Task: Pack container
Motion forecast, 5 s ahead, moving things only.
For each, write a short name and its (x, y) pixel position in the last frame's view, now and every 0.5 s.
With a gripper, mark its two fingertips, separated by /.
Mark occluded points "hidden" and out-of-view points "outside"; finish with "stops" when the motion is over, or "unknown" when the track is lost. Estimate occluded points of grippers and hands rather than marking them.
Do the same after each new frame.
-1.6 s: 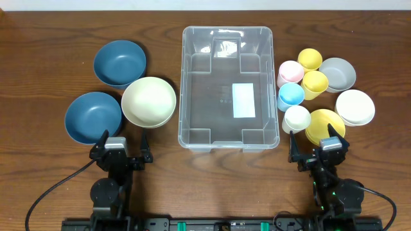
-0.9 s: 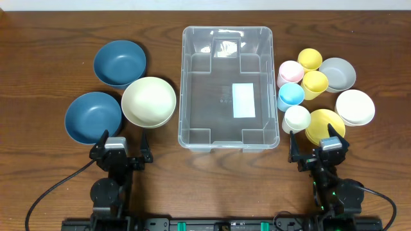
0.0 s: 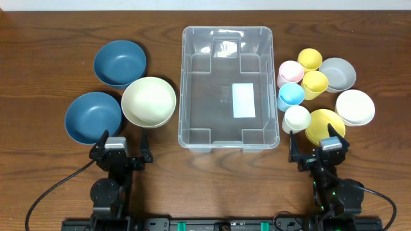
robot's left gripper: (108, 132)/(142, 130) (108, 132)/(142, 130) (108, 132)/(142, 130) (108, 132)/(142, 130) (108, 132)/(142, 130) (103, 127)/(139, 124) (64, 117)/(107, 106) (55, 121)/(101, 109) (36, 142)/(66, 113) (39, 139)/(58, 115) (63, 158)/(79, 135)

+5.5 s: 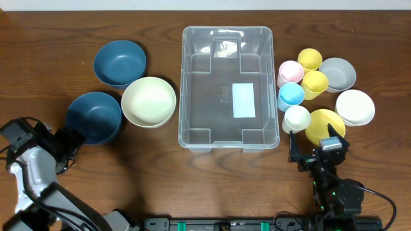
dark blue bowl: (93, 118) (93, 118) (86, 113) (79, 108) (100, 70) (206, 79) (227, 69) (233, 63) (235, 71) (232, 72) (232, 72)
robot's left gripper: (69, 156)/(83, 134) (75, 143)/(80, 135) (77, 139)/(77, 139) (65, 135)/(66, 134) (80, 84)/(80, 84) (175, 75)/(175, 75) (195, 62)/(196, 62) (205, 59)/(206, 59) (204, 61)/(216, 62) (185, 46)/(201, 48) (78, 69)/(107, 59)

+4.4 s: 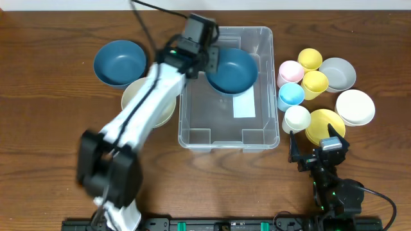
cream bowl: (148, 103) (148, 103) (148, 103) (149, 104) (151, 108) (150, 105) (169, 87) (207, 71) (231, 60) stops
robot's left gripper: (197, 52)/(212, 54) (85, 60)/(113, 52) (105, 105)/(129, 95) (117, 115)/(135, 107) (125, 122)/(132, 119) (127, 120)/(128, 120) (107, 95)/(108, 95) (167, 65)/(168, 65) (211, 39)/(212, 39) (210, 46)/(211, 46) (208, 59)/(209, 59)

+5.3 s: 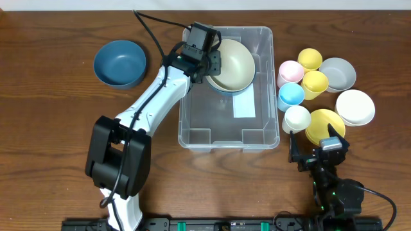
dark blue bowl: (119, 64) (119, 64) (119, 64) (119, 64) (119, 64) (119, 64) (119, 64) (119, 64) (120, 65) (125, 66) (125, 34)
robot's left gripper: (203, 60)/(215, 60) (178, 39)/(193, 38) (84, 57)/(121, 44) (80, 80)/(106, 58) (99, 97)/(119, 75) (104, 97)/(121, 75) (107, 92)/(118, 74) (111, 97)/(119, 82) (114, 92)/(117, 86) (115, 90)/(115, 89) (99, 50)/(100, 49)

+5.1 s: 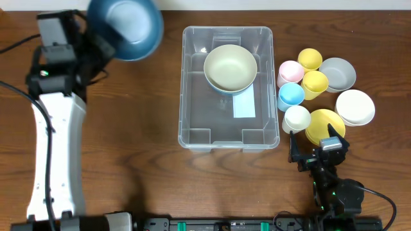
dark blue bowl: (125, 26) (195, 43) (236, 55) (231, 67) stops
robot's left gripper: (112, 46)/(112, 45) (193, 49)/(193, 49) (207, 59)/(207, 59) (197, 56)/(215, 52) (99, 62)/(122, 47) (67, 85)/(97, 61) stops
robot's right gripper: (291, 132)/(327, 126) (291, 132)/(327, 126) (291, 132)/(327, 126) (291, 132)/(327, 126) (291, 132)/(327, 126) (291, 132)/(327, 126) (287, 133)/(322, 124) (300, 125)/(338, 118) (296, 118)/(331, 114) (301, 121)/(326, 120) (299, 115)/(323, 114)

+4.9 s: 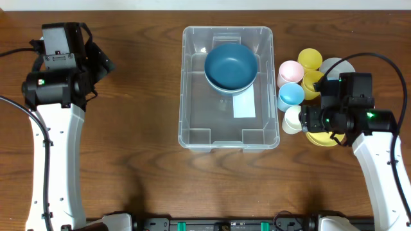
white cup: (296, 119) (296, 119) (296, 119) (296, 125) (305, 110) (264, 113) (222, 115) (204, 127) stops
robot's right gripper: (300, 116)/(323, 115) (299, 118)/(319, 117) (300, 118)/(320, 117) (305, 123)/(309, 123) (319, 109)/(319, 109) (291, 100)/(291, 100) (229, 107)/(229, 107) (213, 120)/(213, 120) (213, 123)/(213, 123) (203, 124)/(216, 115) (256, 98)/(280, 91)

